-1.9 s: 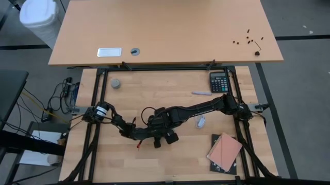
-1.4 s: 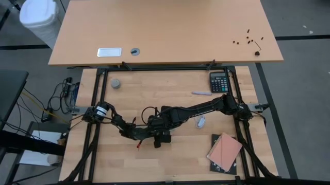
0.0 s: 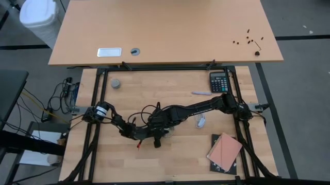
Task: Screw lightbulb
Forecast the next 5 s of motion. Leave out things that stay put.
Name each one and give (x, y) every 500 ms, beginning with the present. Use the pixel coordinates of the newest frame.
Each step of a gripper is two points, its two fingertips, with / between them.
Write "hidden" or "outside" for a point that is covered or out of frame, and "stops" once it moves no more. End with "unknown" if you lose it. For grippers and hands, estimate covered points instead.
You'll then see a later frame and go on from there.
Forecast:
robot's right gripper: (158, 127)/(164, 119) (157, 127)/(164, 116) (154, 124)/(161, 112) (157, 123)/(163, 111) (162, 131)/(161, 116) (169, 133)/(158, 123) (169, 132)/(157, 124) (167, 131)/(158, 124) (169, 131)/(161, 123) stops

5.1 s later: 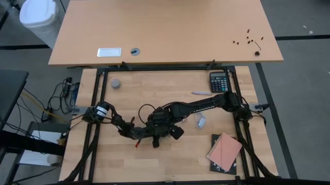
round white lamp socket: (166, 132) (168, 132) (171, 133) hidden hidden hidden hidden (177, 133) (177, 133) (179, 133) (181, 133)
white power cord with switch: (194, 117) (195, 117) (197, 117) (200, 117) (203, 117) (204, 117) (204, 117) hidden (204, 117) (206, 116) (208, 116)
robot's left gripper: (167, 125)/(168, 131) (169, 127)/(171, 133) (172, 127)/(173, 134) (176, 127)/(177, 133) (178, 126)/(179, 132) (179, 126)/(179, 133) (179, 126)/(179, 133) (178, 126)/(179, 133) (178, 126)/(179, 133) (182, 125)/(182, 131) (183, 126)/(184, 132)
robot's right gripper: (168, 132)/(161, 124) (173, 132)/(166, 124) (175, 135)/(170, 126) (178, 137)/(173, 127) (179, 136)/(174, 126) (177, 135)/(173, 125) (178, 136)/(175, 125) (187, 131)/(185, 119) (187, 127)/(187, 115) (191, 128)/(191, 117) (193, 133)/(192, 121)

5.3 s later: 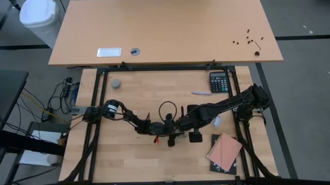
robot's right gripper: (191, 133)/(190, 120) (188, 134)/(187, 120) (184, 134)/(183, 121) (182, 136)/(181, 122) (182, 134)/(181, 121) (183, 135)/(182, 122) (183, 135)/(181, 122) (183, 133)/(183, 124) (182, 132)/(184, 123) (179, 130)/(184, 123) (178, 127)/(187, 124)

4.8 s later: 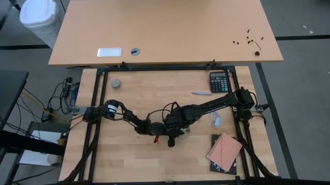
robot's right gripper: (178, 128)/(185, 123) (178, 128)/(187, 125) (178, 131)/(188, 127) (178, 131)/(190, 125) (179, 129)/(190, 123) (181, 130)/(189, 119) (191, 131)/(190, 118) (197, 125)/(188, 114) (194, 123)/(184, 114) (189, 128)/(179, 119) (188, 131)/(177, 123)

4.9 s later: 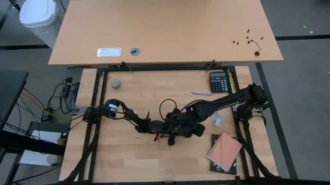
robot's right gripper: (188, 131)/(177, 123) (188, 131)/(177, 124) (186, 131)/(176, 124) (187, 133)/(177, 125) (187, 132)/(177, 124) (189, 133)/(179, 124) (187, 131)/(178, 124) (185, 131)/(179, 124) (183, 130)/(180, 121) (181, 127)/(181, 118) (178, 125)/(183, 118)

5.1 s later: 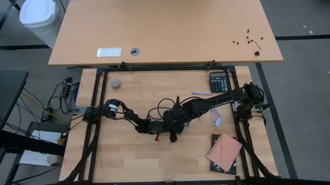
round white lamp socket: (183, 127) (183, 126) (183, 128) (183, 130) (183, 132) (183, 134) (183, 132) (183, 133) (183, 132) stops
robot's left gripper: (183, 120)/(185, 125) (182, 120)/(184, 125) (182, 120)/(184, 125) (184, 126)/(185, 132) stops
robot's right gripper: (178, 124)/(183, 117) (177, 122)/(183, 115) (179, 115)/(185, 106) (192, 128)/(195, 118) (187, 132)/(188, 121) (187, 139)/(187, 129) (189, 133)/(190, 123) (186, 136)/(186, 127) (189, 134)/(190, 125) (186, 135)/(186, 127) (189, 133)/(189, 125)

